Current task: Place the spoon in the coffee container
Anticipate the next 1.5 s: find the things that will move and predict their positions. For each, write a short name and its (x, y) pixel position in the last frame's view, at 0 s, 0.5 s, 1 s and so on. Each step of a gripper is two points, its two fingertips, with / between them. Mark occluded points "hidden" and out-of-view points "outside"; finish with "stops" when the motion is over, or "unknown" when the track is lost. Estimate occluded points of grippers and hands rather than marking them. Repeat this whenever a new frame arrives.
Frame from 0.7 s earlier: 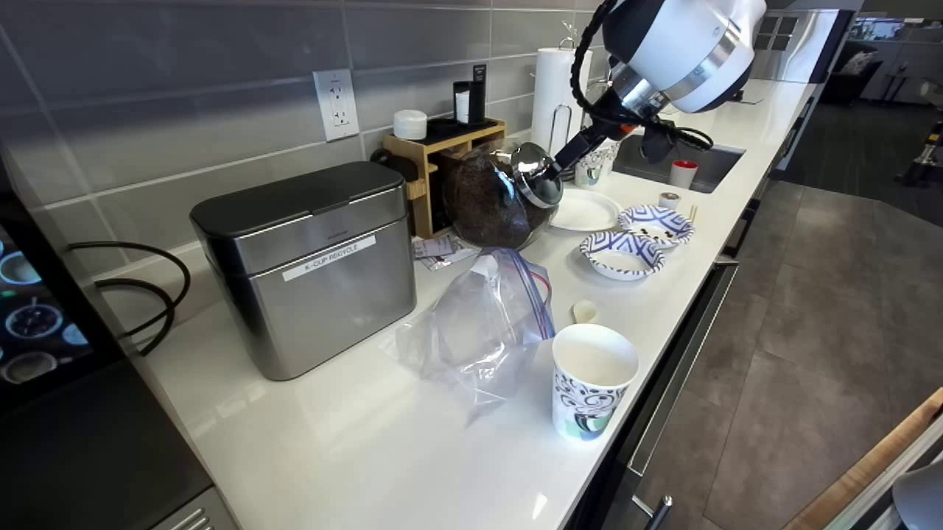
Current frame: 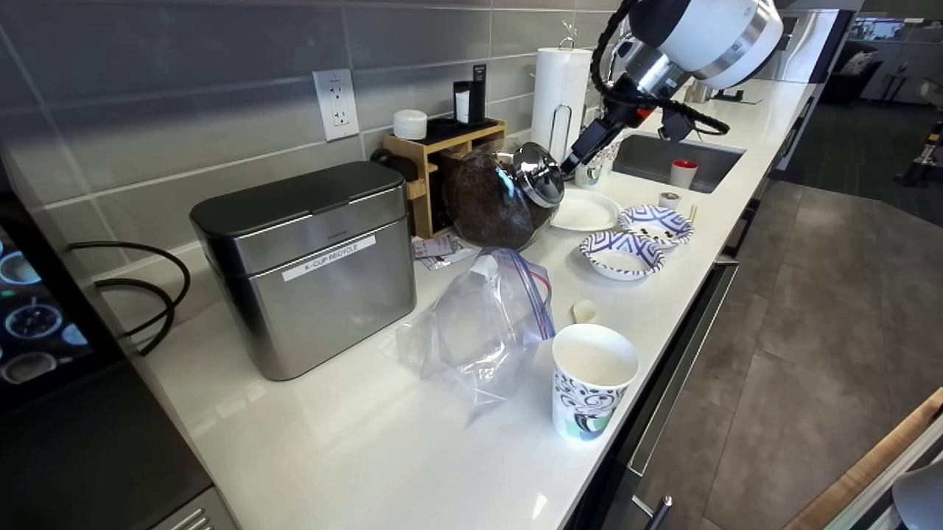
gripper: (580, 162)/(565, 172) (602, 156)/(589, 163) (619, 137)/(606, 143) (630, 127)/(617, 133)

